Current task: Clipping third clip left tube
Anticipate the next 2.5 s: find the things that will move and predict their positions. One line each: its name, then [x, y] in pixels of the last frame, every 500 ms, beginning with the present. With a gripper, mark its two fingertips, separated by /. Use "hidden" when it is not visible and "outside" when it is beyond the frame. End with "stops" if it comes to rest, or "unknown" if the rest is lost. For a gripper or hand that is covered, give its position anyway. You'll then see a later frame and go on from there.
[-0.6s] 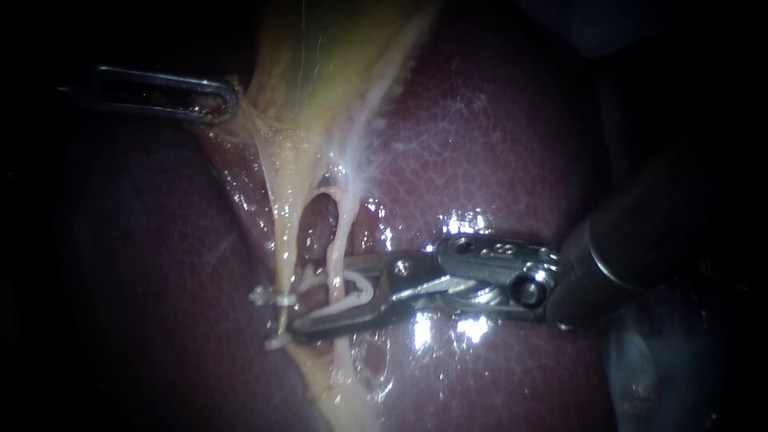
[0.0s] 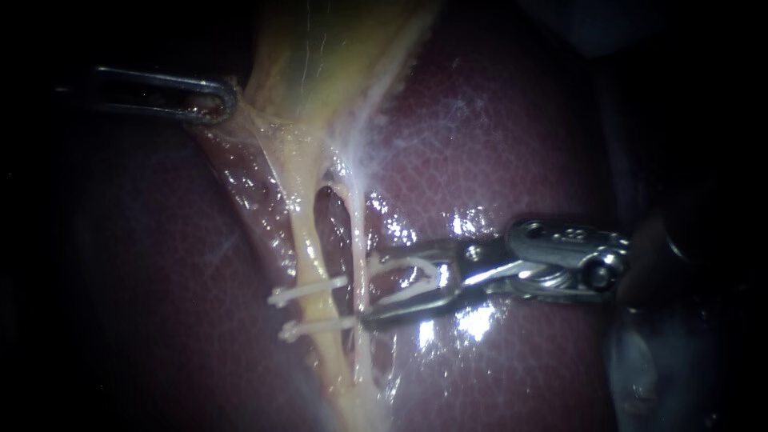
white surgical clip: [402, 282] [416, 254] [391, 242] [362, 233] [323, 228] [306, 214]
right gripper: [371, 259]/[362, 319] [382, 230]/[373, 290] [358, 220]/[349, 274] [330, 212]/[320, 262] [290, 213]/[278, 258] [269, 198]/[259, 242]

